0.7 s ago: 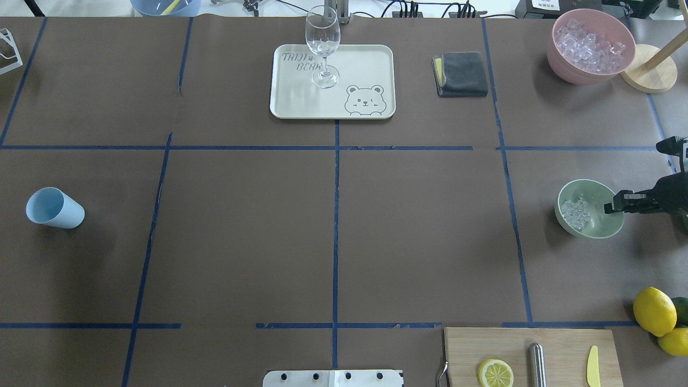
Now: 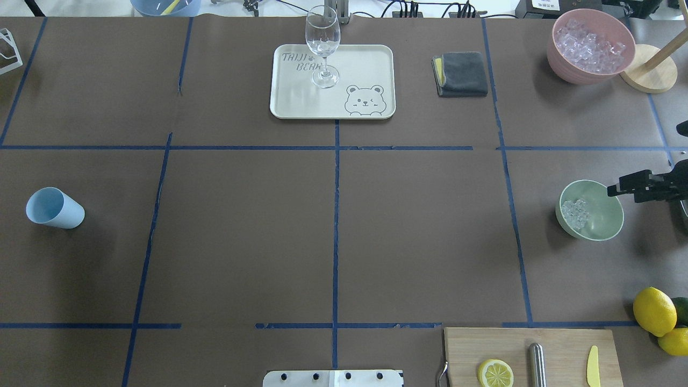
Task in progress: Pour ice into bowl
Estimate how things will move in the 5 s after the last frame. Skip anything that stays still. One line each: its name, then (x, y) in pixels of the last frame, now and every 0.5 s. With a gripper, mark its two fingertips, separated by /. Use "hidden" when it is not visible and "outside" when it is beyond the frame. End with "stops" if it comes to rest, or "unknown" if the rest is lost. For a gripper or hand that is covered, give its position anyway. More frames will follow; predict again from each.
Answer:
robot's right gripper: (614, 189)/(640, 196) (653, 171)/(685, 178) outside outside outside outside outside outside outside outside outside

